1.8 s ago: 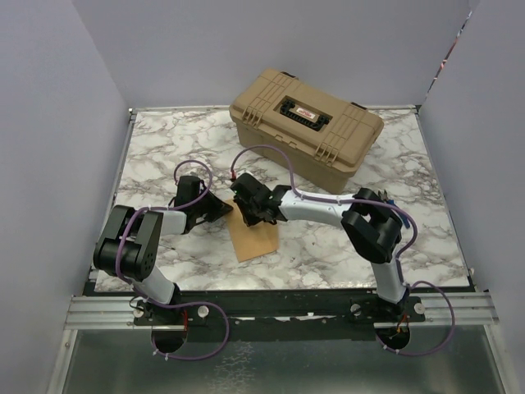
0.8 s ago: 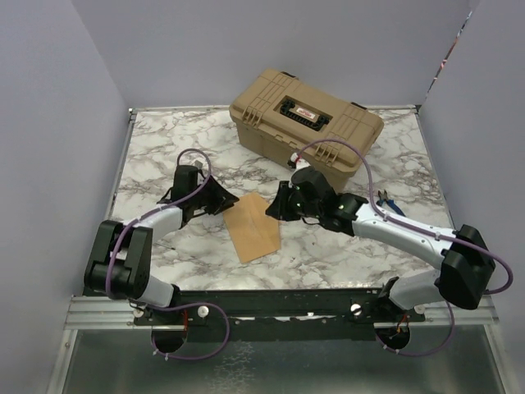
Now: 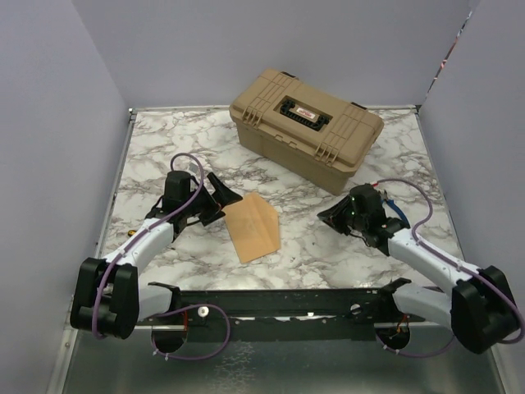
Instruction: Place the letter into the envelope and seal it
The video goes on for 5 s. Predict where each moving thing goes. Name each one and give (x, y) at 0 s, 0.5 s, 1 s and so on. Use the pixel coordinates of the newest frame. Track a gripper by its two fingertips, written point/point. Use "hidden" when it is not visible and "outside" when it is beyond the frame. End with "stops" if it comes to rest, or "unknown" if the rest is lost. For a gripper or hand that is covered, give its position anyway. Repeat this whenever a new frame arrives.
green and white glue stick: hidden (313, 208) (315, 206) (316, 195) stops
robot's left gripper: (226, 212)/(241, 197) (225, 215)/(241, 200) (224, 214)/(240, 199) (223, 214)/(240, 199) (231, 209)/(234, 206) (239, 221)/(239, 221) (238, 227)/(238, 227) (238, 226)/(238, 226) (238, 226)/(238, 226) (250, 200)/(250, 200) (250, 209)/(250, 209)
robot's right gripper: (320, 215)/(323, 219) (310, 204)/(312, 208) (309, 204)/(312, 209) (312, 204)/(317, 210) (313, 205)/(313, 206) (290, 210)/(290, 210) (281, 223)/(281, 223) (265, 225)/(266, 225) (262, 230)/(262, 230) (262, 229)/(262, 228) (269, 226)/(269, 225)

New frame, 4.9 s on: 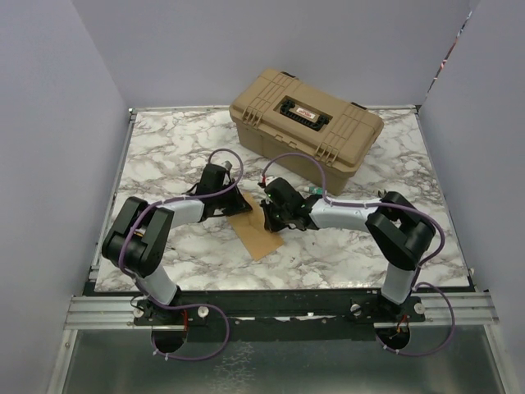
robot's left gripper: (252, 207)/(252, 207) (248, 209)/(248, 209) (247, 191)/(247, 191) (250, 199)/(250, 199) (250, 204)/(250, 204) stops
robot's right gripper: (267, 225)/(268, 225) (268, 225)/(269, 225) (267, 225)/(268, 225) (266, 225)/(267, 224) (267, 226)/(268, 224) (255, 214)/(258, 212) (250, 216)/(254, 214) (250, 220)/(252, 218) (250, 225)/(254, 222) (250, 226)/(255, 224) (258, 232)/(260, 231)

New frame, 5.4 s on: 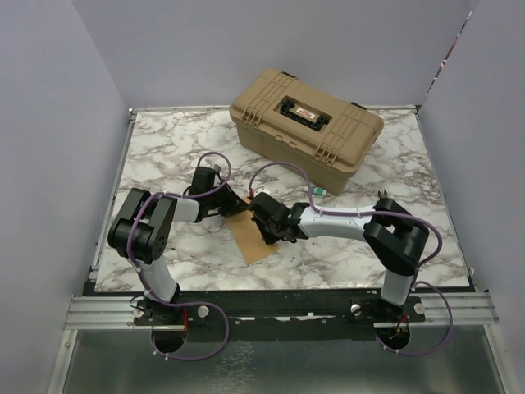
robot's right gripper: (266, 239)/(268, 238) (257, 224)/(259, 223) (252, 216)/(253, 215) (247, 216)/(248, 215) (245, 217)/(247, 216) (243, 219)/(247, 217) (244, 224)/(248, 221) (245, 228)/(250, 225) (250, 237)/(253, 235) (257, 245)/(259, 244) (274, 242)/(277, 239)

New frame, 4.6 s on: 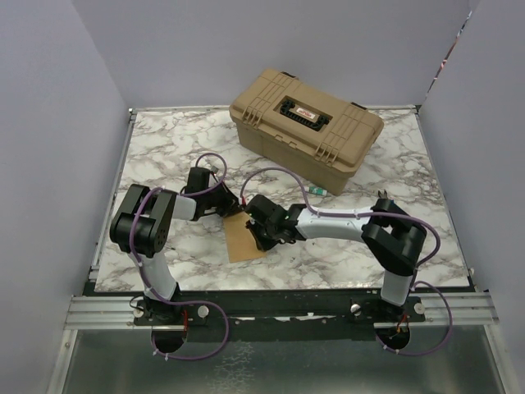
green and white glue stick: (315, 190) hidden hidden hidden hidden hidden hidden hidden (272, 159) (264, 157) (261, 159)
robot's left gripper: (247, 207)/(247, 207) (246, 201)/(247, 200) (212, 198)/(230, 187) (198, 204)/(220, 191) (198, 205)/(221, 192) (198, 205)/(221, 192) (198, 205)/(221, 193) (198, 204)/(221, 192) (211, 176)/(233, 169) (241, 147)/(253, 151) (256, 155)/(261, 157)
robot's right gripper: (260, 249)/(262, 247) (275, 229)/(279, 227) (301, 195)/(316, 187) (314, 197)/(326, 186) (312, 197)/(322, 186) (309, 199)/(319, 188) (305, 201)/(309, 196) (305, 199)/(307, 198) (281, 171)/(282, 170) (262, 161)/(262, 160) (260, 165)/(260, 164)

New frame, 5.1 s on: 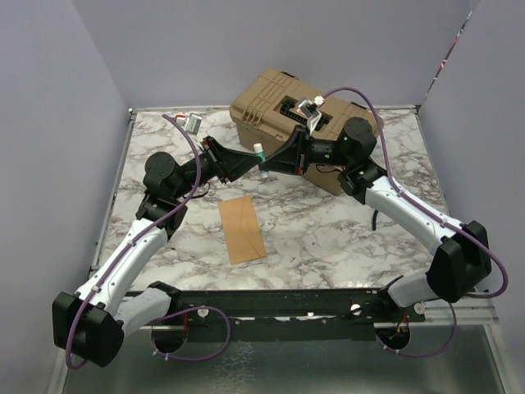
green and white glue stick: (261, 160) (260, 163) (258, 159) (257, 156) (250, 147) hidden hidden (246, 149) (254, 152) (250, 147) (241, 138)
robot's left gripper: (257, 155)/(260, 156) (261, 157)/(262, 158) (261, 153)/(262, 154) (259, 148)/(260, 149) (255, 143)/(256, 144) (235, 140)/(237, 139) (230, 142)/(232, 140) (250, 141)/(251, 141) (256, 146)/(257, 147) (255, 143)/(256, 144) (238, 133)/(240, 132)
robot's right gripper: (260, 165)/(260, 164) (258, 169)/(258, 168) (261, 184)/(260, 177) (261, 177)/(259, 171) (254, 165)/(254, 165) (244, 156)/(245, 155) (237, 164)/(249, 152) (265, 165)/(275, 151) (260, 174)/(258, 166) (255, 168)/(255, 166) (248, 151)/(249, 149)

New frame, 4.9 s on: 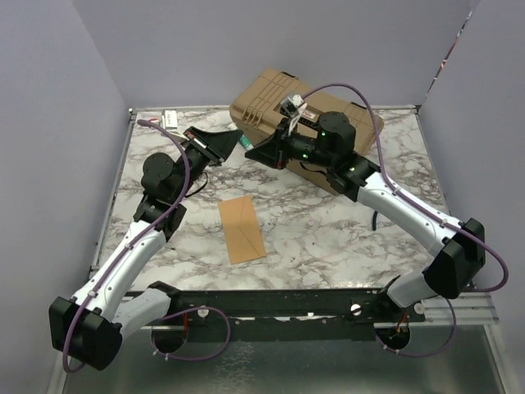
green and white glue stick: (241, 137) (236, 148) (245, 159) (252, 164) (248, 155) (237, 145) (233, 144) (241, 152) (242, 155) (241, 152) (241, 150)
robot's left gripper: (240, 132)/(242, 131) (233, 144)/(235, 143) (243, 150)/(245, 151) (255, 157)/(255, 159) (254, 154)/(254, 156) (233, 135)/(235, 134) (231, 136)/(233, 135) (244, 145)/(245, 146) (243, 147)/(245, 149) stops
robot's right gripper: (249, 150)/(250, 148) (244, 163)/(254, 153) (255, 188)/(258, 175) (255, 182)/(251, 175) (252, 177)/(251, 177) (238, 151)/(241, 149) (235, 163)/(253, 147) (237, 180)/(243, 165) (234, 171)/(236, 164) (233, 169)/(233, 166) (231, 170)/(231, 165)

